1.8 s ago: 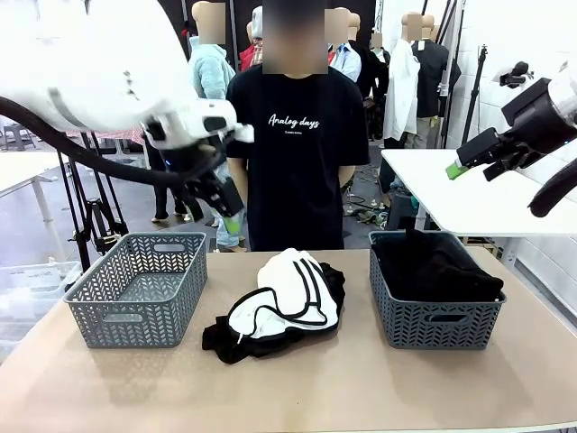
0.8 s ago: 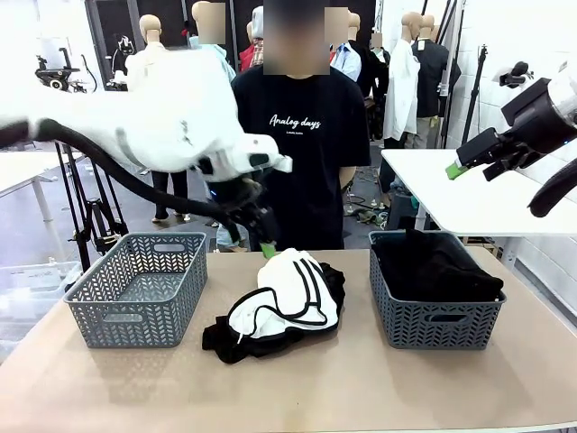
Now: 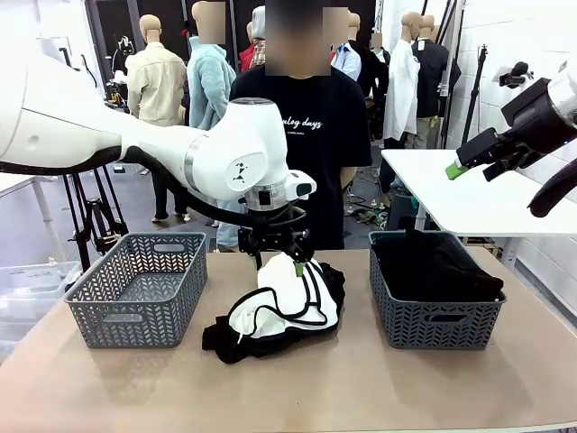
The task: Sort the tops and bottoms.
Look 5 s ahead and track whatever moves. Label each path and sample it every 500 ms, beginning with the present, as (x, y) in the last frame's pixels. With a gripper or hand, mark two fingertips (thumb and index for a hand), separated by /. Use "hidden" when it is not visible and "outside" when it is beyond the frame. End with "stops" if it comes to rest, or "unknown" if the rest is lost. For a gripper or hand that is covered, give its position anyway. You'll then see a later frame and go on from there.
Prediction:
white garment with black trim: (287, 298) (287, 298) (287, 298) (287, 298) (287, 298) (287, 298) (286, 298) (285, 298) (283, 287) (281, 267) (280, 248)
robot's left gripper: (299, 274)/(261, 267) (300, 277)/(262, 270) (304, 278)/(266, 272) (305, 288)/(268, 284) (300, 285)/(264, 285) (299, 290)/(263, 291) (295, 292)/(269, 294) (288, 295)/(279, 296) (285, 291)/(283, 291) (287, 250)/(286, 250) (285, 226)/(283, 227)

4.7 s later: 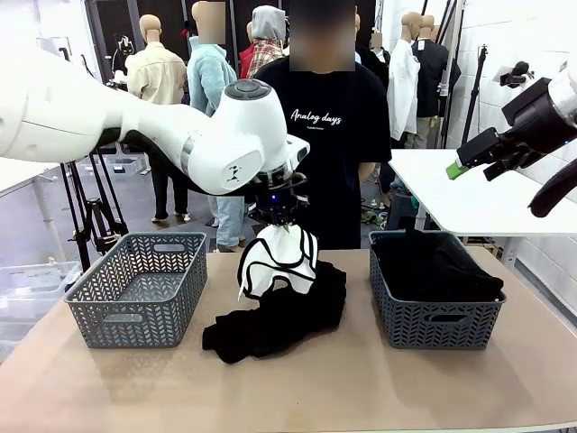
white garment with black trim: (279, 259) (280, 241) (281, 223) (281, 208) stops
robot's left gripper: (286, 234)/(284, 235) (285, 230)/(283, 230) (293, 213)/(291, 214) (288, 175)/(286, 175) stops

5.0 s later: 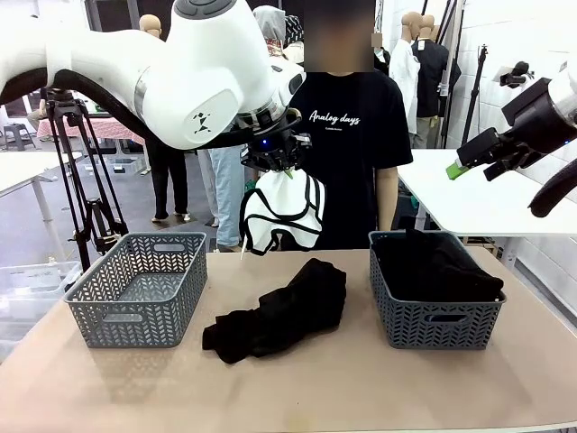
hand on the right: outside outside (362, 249)/(372, 258) (369, 243)/(379, 252) (377, 236)/(386, 245) (385, 228)/(394, 237) (424, 178)/(434, 190) (438, 159)/(448, 178) (434, 161)/(443, 182) stops
robot's right gripper: (486, 178)/(450, 175) (486, 178)/(450, 175) (486, 178)/(450, 175) (486, 178)/(450, 175) (486, 178)/(450, 175) (486, 178)/(450, 175) (486, 178)/(450, 175) (486, 178)/(450, 175) (486, 178)/(450, 175) (507, 160)/(470, 156) outside/(559, 143)

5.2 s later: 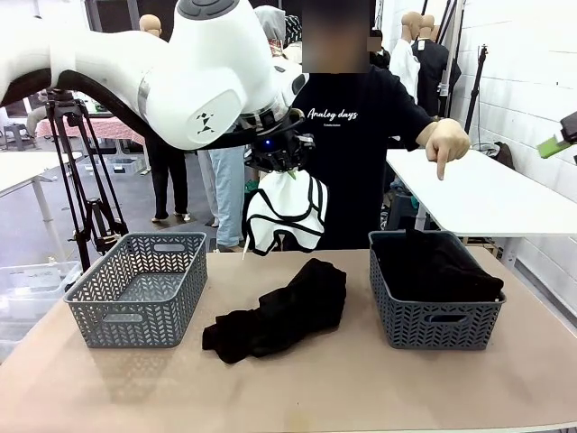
white garment with black trim: (286, 211) (347, 195) (351, 194) (404, 205) (419, 219) (424, 234) (429, 249) (426, 252) (428, 253) (433, 248) (439, 250)
robot's left gripper: (293, 176)/(291, 177) (351, 160)/(349, 160) (357, 158)/(355, 158) (407, 173)/(404, 174) (460, 169)/(458, 169) (460, 214)/(458, 215) (430, 242)/(428, 242) (416, 246)/(414, 246) (420, 247)/(407, 248) (429, 223)/(397, 227) (429, 213)/(387, 218)
robot's right gripper: outside/(543, 152) outside/(559, 143) stops

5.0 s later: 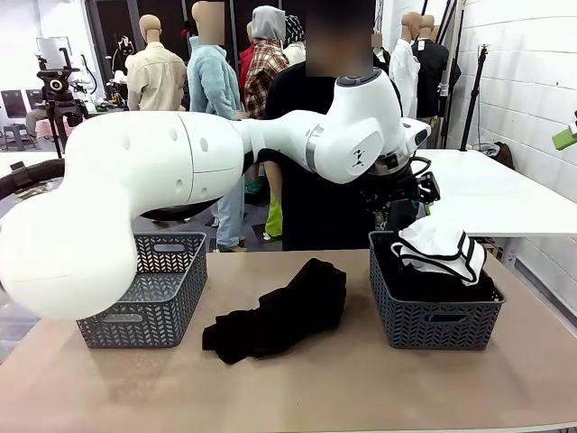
robot's left gripper: (429, 213)/(387, 218) (429, 215)/(387, 220) (429, 215)/(387, 220) (429, 215)/(387, 220) (428, 214)/(387, 220) (366, 204)/(324, 201) (296, 234)/(250, 231) (275, 250)/(227, 243) (264, 245)/(218, 237) (172, 222)/(127, 215) (149, 223)/(111, 222)

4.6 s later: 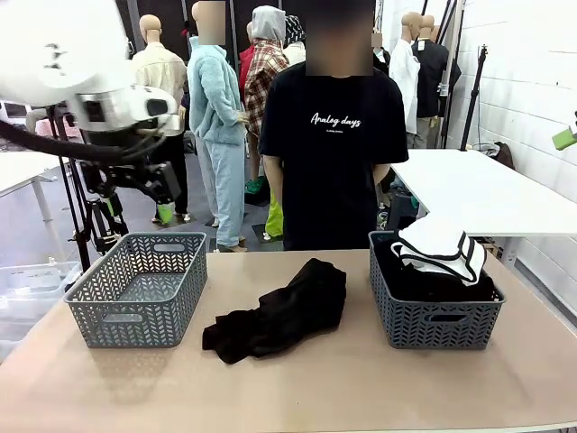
robot's left gripper: (164, 219)/(120, 213) (147, 225)/(110, 223) stops
robot's right gripper: outside/(558, 144) outside/(557, 144) outside/(557, 144) outside/(559, 128) (442, 136)/(417, 126) (346, 192)/(322, 189) (344, 198)/(320, 195) (340, 216)/(309, 222) (306, 238)/(275, 250) (300, 259)/(268, 272) (301, 262)/(269, 274)

